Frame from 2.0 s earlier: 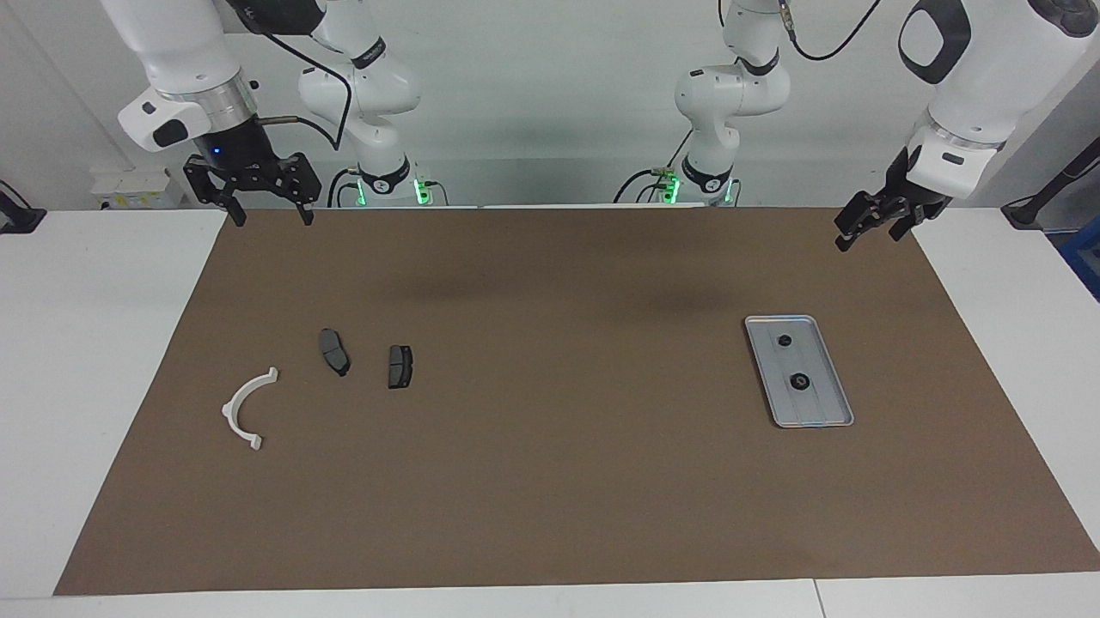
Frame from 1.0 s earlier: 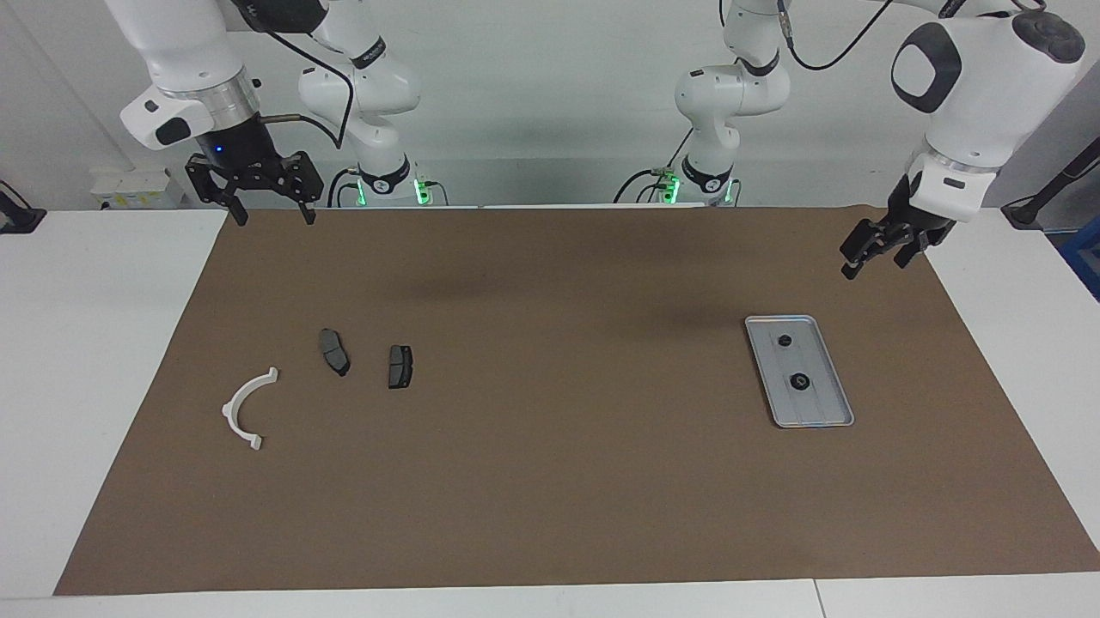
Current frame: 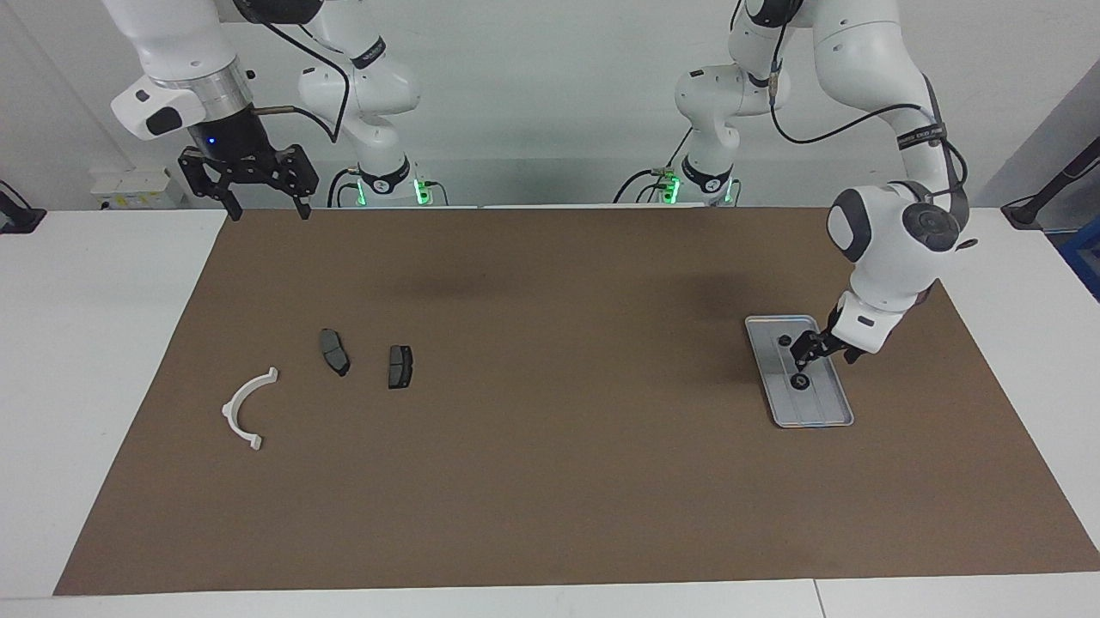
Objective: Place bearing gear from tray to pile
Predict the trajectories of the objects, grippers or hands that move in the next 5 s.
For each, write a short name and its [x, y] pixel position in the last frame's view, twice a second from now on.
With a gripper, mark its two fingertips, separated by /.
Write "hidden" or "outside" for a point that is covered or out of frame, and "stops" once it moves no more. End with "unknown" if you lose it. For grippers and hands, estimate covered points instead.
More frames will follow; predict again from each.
larger black bearing gear: [799, 381] [799, 381] [799, 381] [799, 381] [799, 381] [797, 381] [783, 381] [673, 378] [616, 371] [593, 367] [596, 367]
robot's left gripper: [797, 381]/[841, 372] [799, 386]/[830, 380] [795, 391]/[826, 385] [795, 392]/[821, 386] [794, 391]/[820, 385] [796, 391]/[811, 387] [781, 393]/[794, 387] [679, 391]/[692, 383] [591, 379]/[603, 370] [596, 381]/[610, 371] [649, 373]/[687, 352]
robot's right gripper: [240, 215]/[304, 213] [235, 205]/[300, 204] [237, 205]/[301, 203] [238, 205]/[303, 203] [242, 204]/[307, 202] [244, 202]/[308, 201] [247, 203]/[311, 201] [307, 232]/[366, 231] [336, 268]/[391, 269] [345, 274]/[400, 274] [382, 281]/[434, 285]

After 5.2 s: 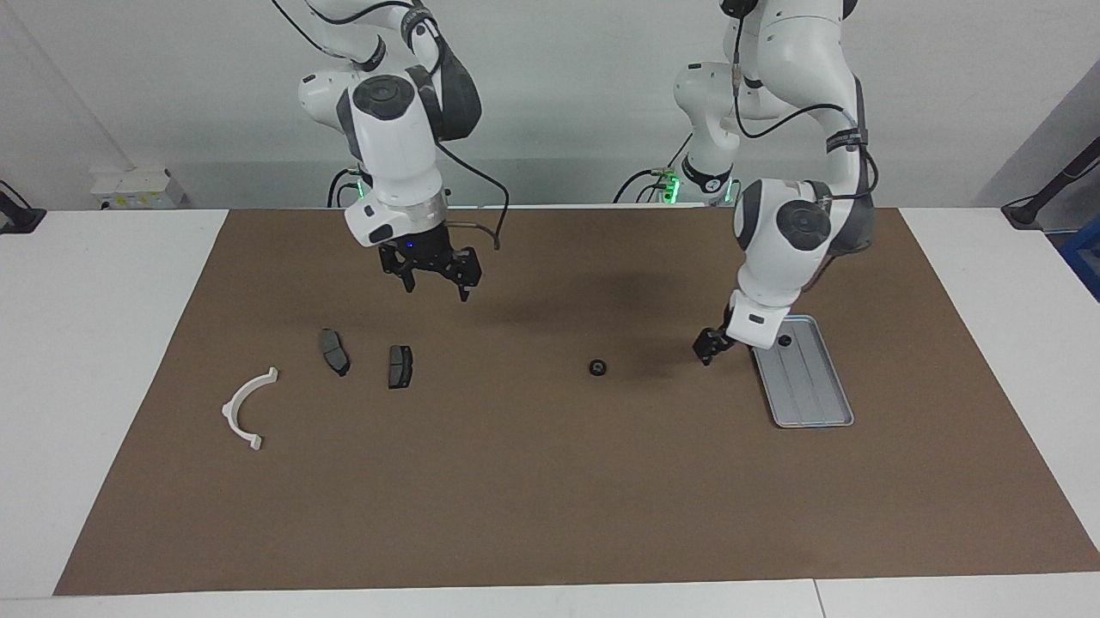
larger black bearing gear: [596, 367] [596, 367] [596, 367] [596, 367] [596, 367] [596, 367] [598, 367] [600, 368] [593, 370] [543, 377] [459, 394]
smaller black bearing gear: [784, 340] [784, 340] [784, 340] [784, 340] [784, 340] [784, 340] [784, 339] [781, 337] [773, 333] [754, 334] [681, 341]
robot's left gripper: [703, 364]/[744, 348] [768, 354]/[810, 347] [767, 346]/[805, 339] [773, 342]/[806, 335] [776, 347]/[805, 341] [773, 346]/[802, 339] [780, 346]/[793, 343] [789, 344]/[799, 341] [770, 343]/[781, 339] [750, 344]/[760, 340] [618, 356]/[626, 351]
robot's right gripper: [411, 290]/[461, 297] [494, 312]/[538, 325] [549, 329]/[594, 343] [569, 351]/[613, 364] [574, 356]/[618, 369] [583, 362]/[627, 373] [584, 365]/[620, 375] [593, 369]/[613, 374] [590, 369]/[609, 374] [520, 379]/[539, 382] [410, 401]/[432, 398]

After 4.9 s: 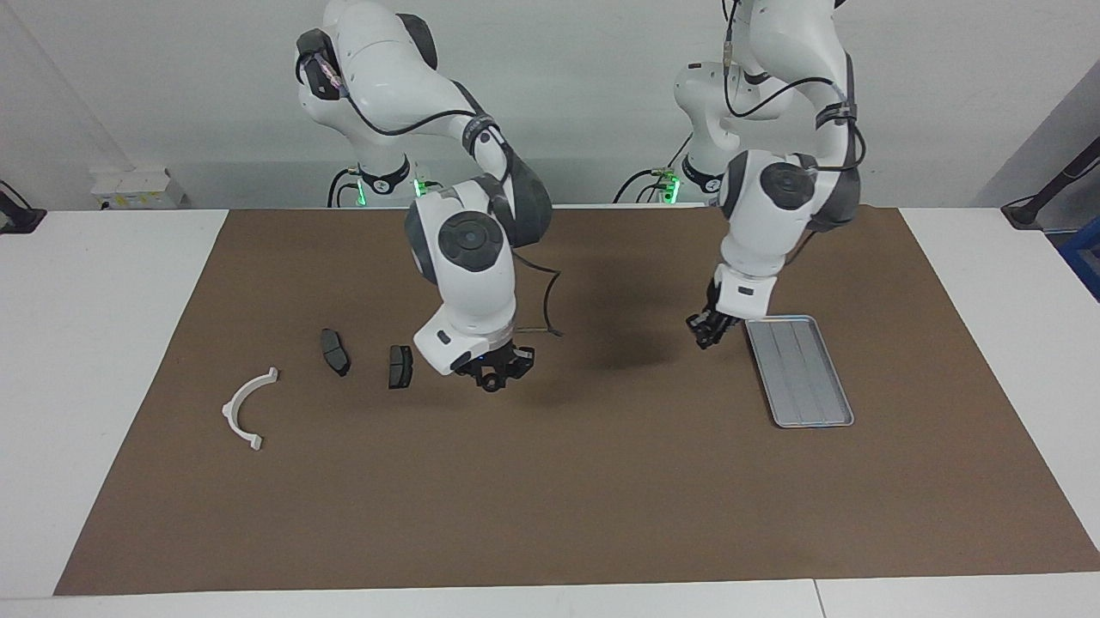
larger black bearing gear: [490, 383] [342, 438] [328, 462] stops
smaller black bearing gear: [705, 336] [593, 361] stops
robot's left gripper: [646, 352]/[655, 346] [596, 371]/[605, 365] [602, 377]/[627, 359] [769, 329]/[809, 310] [831, 277]/[875, 262] [820, 275]/[866, 262] [824, 272]/[874, 264] stops
robot's right gripper: [439, 391]/[460, 390] [333, 440]/[354, 434] [319, 466]/[339, 460] [318, 466]/[340, 460] [329, 451]/[382, 437] [477, 367]/[528, 372] [562, 331]/[607, 343] [575, 347]/[619, 357] [571, 356]/[615, 367] [583, 361]/[607, 367] [589, 363]/[599, 366]

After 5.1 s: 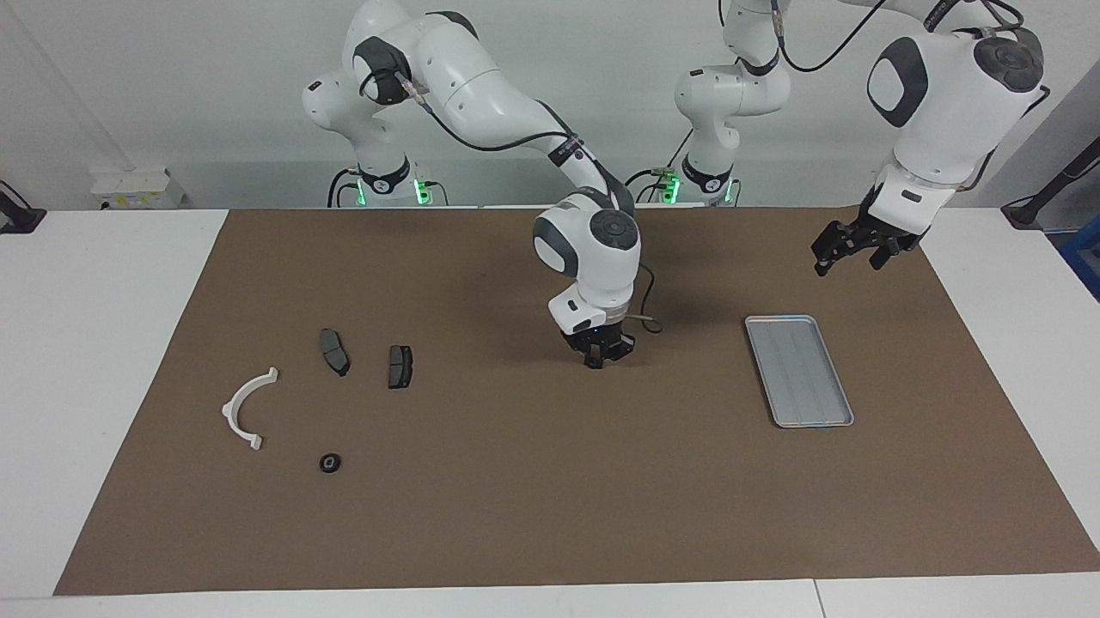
smaller black bearing gear: [593, 362] [529, 381] [435, 415] [393, 438] [384, 448] stops
robot's right gripper: [589, 363]/[599, 366] [523, 383]/[535, 385] [405, 426]/[419, 425] [375, 450]/[388, 448] [378, 450]/[392, 448] [358, 449]/[411, 441] [330, 447]/[386, 441] [295, 411]/[354, 407] [256, 272]/[321, 270] [255, 202]/[319, 200] [246, 201]/[308, 200]

